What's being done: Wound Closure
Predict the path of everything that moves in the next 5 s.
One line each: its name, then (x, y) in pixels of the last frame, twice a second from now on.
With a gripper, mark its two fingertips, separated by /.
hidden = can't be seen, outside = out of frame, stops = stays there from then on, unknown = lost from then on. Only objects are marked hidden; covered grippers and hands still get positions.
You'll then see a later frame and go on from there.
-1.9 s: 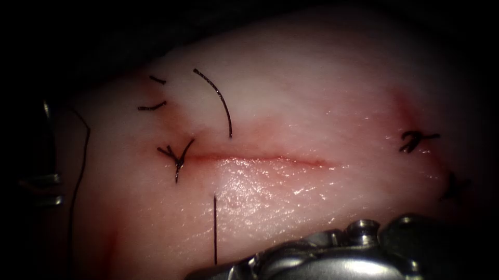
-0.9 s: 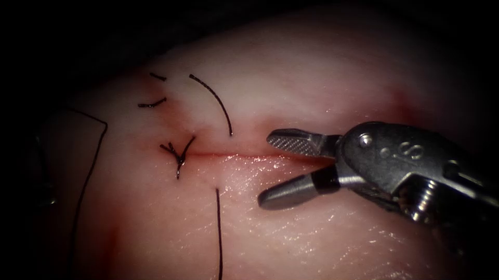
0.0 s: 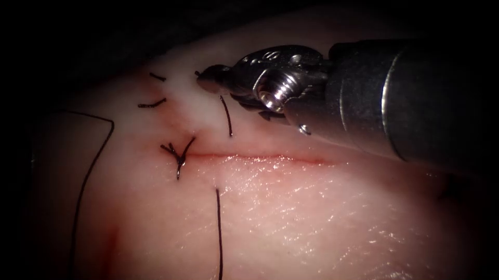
left gripper: outside outside outside outside (110, 217)/(93, 276) (191, 219)/(175, 274) outside outside (232, 225)/(230, 238) (228, 223)/(227, 236) (224, 201)/(214, 268)
right gripper: (199, 75)/(198, 82) (211, 79)/(208, 88) (230, 57)/(219, 77) (266, 34)/(244, 90) (287, 81)/(268, 145) (289, 131)/(278, 196) (291, 165)/(283, 231) (289, 177)/(282, 240) (251, 177)/(250, 244) (210, 181)/(212, 248) (201, 198)/(201, 219)

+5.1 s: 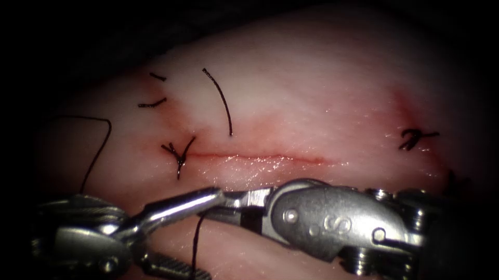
black suture thread: (214, 199) (226, 177) (231, 168) (228, 164) (211, 161) (169, 152) (164, 152) (164, 142) (170, 147) (195, 161) (180, 166)
left gripper: (223, 195)/(211, 277) (217, 208)/(196, 279) (234, 252)/(209, 279) outside outside (96, 207)/(95, 220) (81, 195)/(80, 208) (83, 172)/(82, 187) (116, 139)/(116, 150) (182, 167)/(182, 180) (152, 169)/(150, 182)
right gripper: (200, 201)/(200, 212) (228, 134)/(227, 145) (236, 109)/(235, 119) (234, 100)/(232, 111) (232, 115)/(233, 140) (231, 150)/(235, 208) (269, 125)/(270, 202) (239, 72)/(237, 82) (161, 123)/(160, 135) (135, 114)/(133, 125) (163, 132)/(163, 189)

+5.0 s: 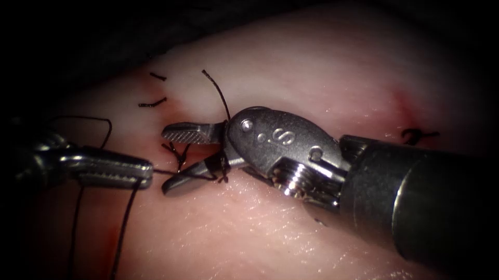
black suture thread: (180, 166) (178, 166) (177, 166) (186, 169) (203, 175) (209, 165) (212, 161) (203, 161) (193, 160) (187, 148) (199, 143)
left gripper: (152, 169)/(150, 182) (161, 161)/(158, 173) (170, 154)/(165, 163) (187, 165)/(183, 174) (211, 187)/(208, 198) (225, 152)/(223, 163) (235, 132)/(233, 143) (225, 125)/(223, 135) (210, 114)/(207, 124) (210, 47)/(208, 55) (221, 26)/(219, 35)
right gripper: (163, 132)/(163, 189) (161, 141)/(161, 179) (160, 150)/(160, 168) (172, 137)/(159, 159) (195, 110)/(159, 152) (215, 82)/(177, 117) (231, 75)/(196, 101) (226, 88)/(203, 105) (217, 103)/(209, 112) (205, 128)/(197, 137) (214, 142)/(206, 149)

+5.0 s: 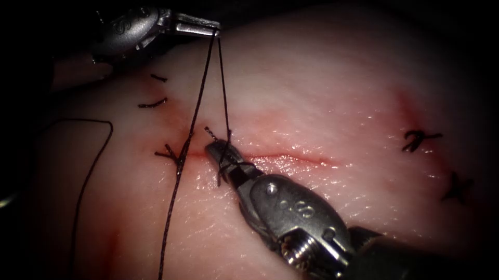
black suture thread: (199, 143) (230, 149) (229, 155) (223, 159) (214, 163) (205, 166) (204, 166) (204, 166) (206, 166) (207, 166) (212, 160)
left gripper: (221, 26)/(219, 35) outside outside outside (204, 0)/(211, 7) (143, 37)/(131, 81) (112, 62)/(105, 103) (160, 89)/(156, 116) (184, 100)/(181, 119) (201, 107)/(199, 118) (213, 85)/(211, 96)
right gripper: (214, 142)/(206, 149) (214, 166)/(206, 173) (208, 176)/(199, 183) (205, 184)/(196, 190) (204, 187)/(196, 194) (203, 187)/(195, 193) (202, 188)/(193, 194) (201, 188)/(193, 194) (201, 189)/(193, 195) (200, 189)/(193, 195) (204, 178)/(196, 184)

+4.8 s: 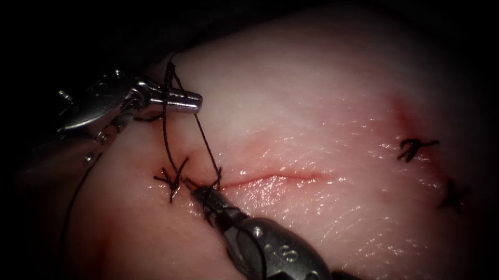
black suture thread: (205, 163) (221, 154) (230, 156) (234, 158) (228, 167) (221, 167) (214, 169) (213, 171) (220, 168) (225, 162) (225, 165)
left gripper: (202, 98)/(200, 109) (229, 66)/(228, 76) (229, 59)/(227, 69) (220, 57)/(218, 66) (197, 81)/(194, 92) (190, 104)/(187, 115) (182, 129)/(178, 141) (176, 129)/(172, 140) (178, 91)/(175, 102) (192, 66)/(189, 77) (191, 69)/(188, 80)
right gripper: (200, 187)/(192, 194) (211, 163)/(203, 170) (213, 167)/(205, 173) (211, 175)/(203, 181) (202, 178)/(194, 184) (189, 154)/(181, 161) (187, 134)/(179, 142) (185, 146)/(179, 155) (186, 171)/(179, 179) (194, 184)/(187, 192) (211, 166)/(174, 199)

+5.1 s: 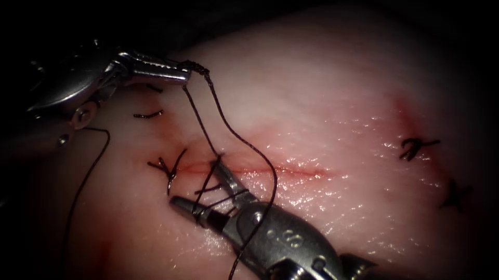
black suture thread: (225, 166) (225, 170) (221, 173) (214, 181) (199, 196) (179, 211) (173, 208) (206, 208) (192, 181) (177, 167) (163, 179)
left gripper: (190, 71)/(187, 82) (191, 75)/(188, 86) (185, 81)/(182, 91) (165, 99)/(161, 109) (124, 155)/(121, 164) (88, 238)/(85, 247) (68, 247)/(65, 257) (97, 277)/(92, 279) (99, 180)/(94, 186) (75, 115)/(70, 123) (30, 140)/(26, 147)
right gripper: (214, 161)/(171, 201) (188, 198)/(179, 207) (201, 181)/(172, 216) (207, 169)/(165, 220) (198, 164)/(156, 217) (182, 158)/(144, 212) (175, 136)/(137, 194) (230, 111)/(193, 163) (231, 123)/(198, 178) (230, 139)/(202, 198) (236, 153)/(218, 204)

